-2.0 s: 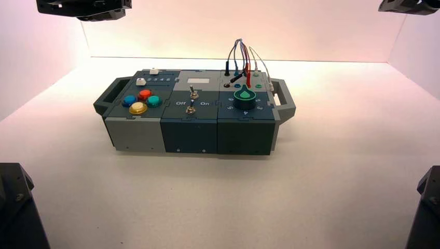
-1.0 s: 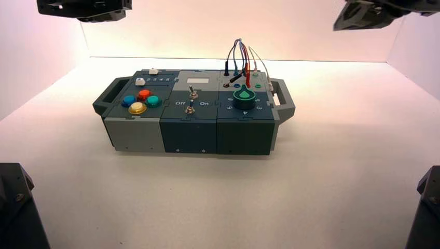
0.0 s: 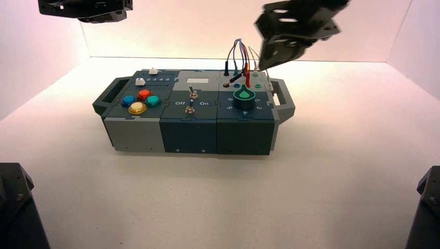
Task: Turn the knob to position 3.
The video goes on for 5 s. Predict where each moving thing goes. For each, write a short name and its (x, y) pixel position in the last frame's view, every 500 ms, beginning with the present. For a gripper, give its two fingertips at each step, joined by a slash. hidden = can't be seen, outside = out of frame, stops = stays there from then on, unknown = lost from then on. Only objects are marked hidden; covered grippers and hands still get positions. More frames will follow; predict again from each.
robot's right gripper: (263, 64)/(263, 64) (249, 67)/(249, 67) (241, 74)/(241, 74) (240, 76)/(240, 76) (242, 80)/(242, 80) (244, 80)/(245, 80) (248, 76)/(248, 76) (249, 81)/(249, 81) (246, 80)/(246, 80) stops

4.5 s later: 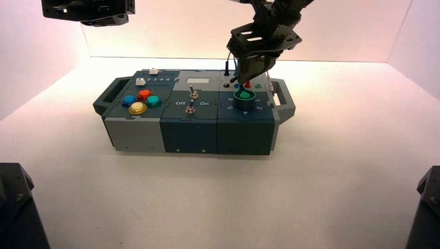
robot's right gripper: (240, 80)/(240, 80) (243, 81)/(243, 81) (258, 84)/(258, 84) (265, 84)/(265, 84) (259, 76)/(259, 76) (258, 87)/(258, 87) (261, 91)/(261, 91) stops

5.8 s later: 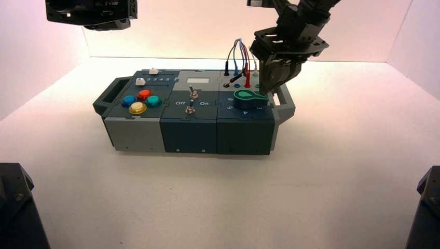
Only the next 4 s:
robot's right gripper: (263, 91)/(263, 91) (263, 91)/(263, 91) (263, 92)/(263, 91) (261, 93)/(261, 93) (267, 89)/(267, 89) (264, 62)/(264, 62) (296, 28)/(296, 28) (334, 14)/(334, 14) (330, 34)/(330, 34)

